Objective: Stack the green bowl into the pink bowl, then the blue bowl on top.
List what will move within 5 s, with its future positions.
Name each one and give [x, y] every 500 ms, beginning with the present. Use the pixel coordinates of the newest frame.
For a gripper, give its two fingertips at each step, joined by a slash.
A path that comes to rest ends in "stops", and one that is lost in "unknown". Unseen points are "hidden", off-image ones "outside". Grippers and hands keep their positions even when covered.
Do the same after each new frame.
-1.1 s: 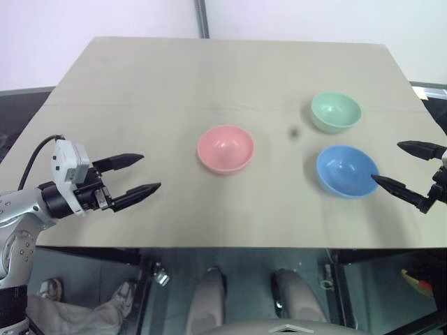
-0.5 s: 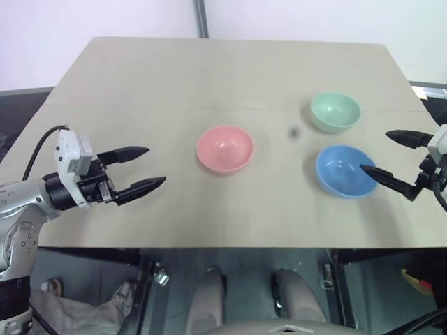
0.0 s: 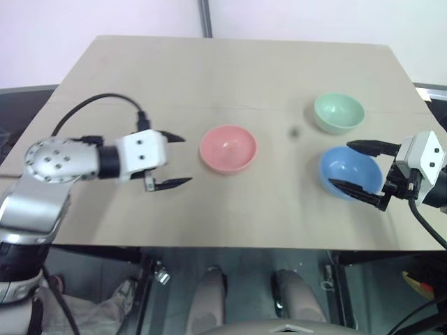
pink bowl: [226, 149] [228, 151] [236, 162] [235, 170] [235, 170] [235, 170] [235, 170] [237, 165] [239, 164] [236, 167] [233, 169]
green bowl: [335, 112] [335, 112] [335, 112] [335, 112] [333, 111] [323, 110] [282, 107] [250, 142] [244, 155] [241, 160] [235, 163]
blue bowl: [346, 171] [346, 171] [346, 171] [346, 171] [346, 171] [346, 171] [346, 171] [346, 171] [346, 171] [340, 161] [319, 149]
left gripper: [186, 140]/[193, 178] [219, 161]/[219, 183] [226, 174]/[227, 190] [231, 169]/[221, 194] [199, 157]/[207, 187] [173, 148]/[194, 182] [169, 151]/[184, 186] [171, 151]/[182, 185] [181, 149]/[190, 183] stops
right gripper: [346, 144]/[328, 179] [351, 154]/[331, 192] [353, 164]/[334, 206] [351, 158]/[332, 196] [330, 136]/[316, 160] [307, 119]/[298, 132] [279, 126]/[268, 138] [256, 136]/[249, 158] [290, 150]/[280, 173] [315, 164]/[304, 177] [306, 161]/[297, 170]

